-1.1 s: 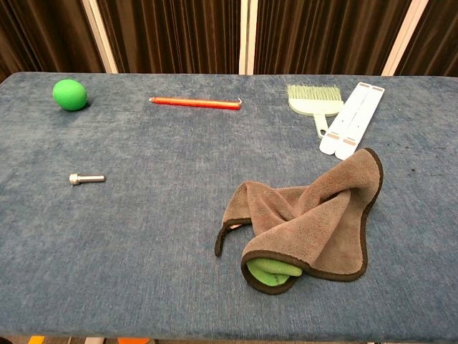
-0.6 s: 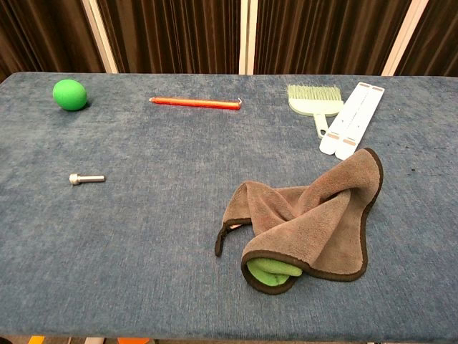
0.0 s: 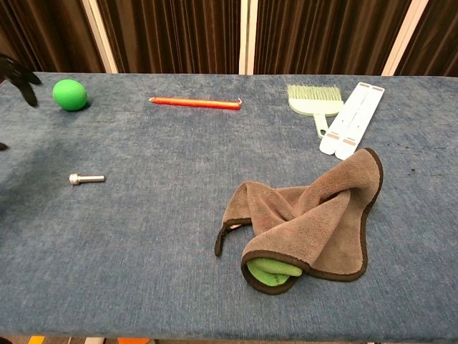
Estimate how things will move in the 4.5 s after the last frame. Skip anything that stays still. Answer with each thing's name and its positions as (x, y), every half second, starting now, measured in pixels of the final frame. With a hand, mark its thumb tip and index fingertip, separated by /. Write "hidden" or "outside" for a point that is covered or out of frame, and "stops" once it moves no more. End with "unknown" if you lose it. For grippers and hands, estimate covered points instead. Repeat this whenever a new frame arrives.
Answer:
silver bolt: (86, 178) (86, 178) (86, 178) (87, 178) (92, 176) (97, 169) (95, 164) (89, 163) (83, 161) (81, 162)
left robot hand: (7, 148)/(35, 105) (69, 172)/(81, 149) (90, 183)/(96, 166) (96, 184)/(99, 172) (103, 181)/(106, 172) (104, 173)/(108, 163) (99, 164)/(102, 155) (91, 159)/(94, 151) (80, 156)/(85, 148) (78, 153)/(89, 137)

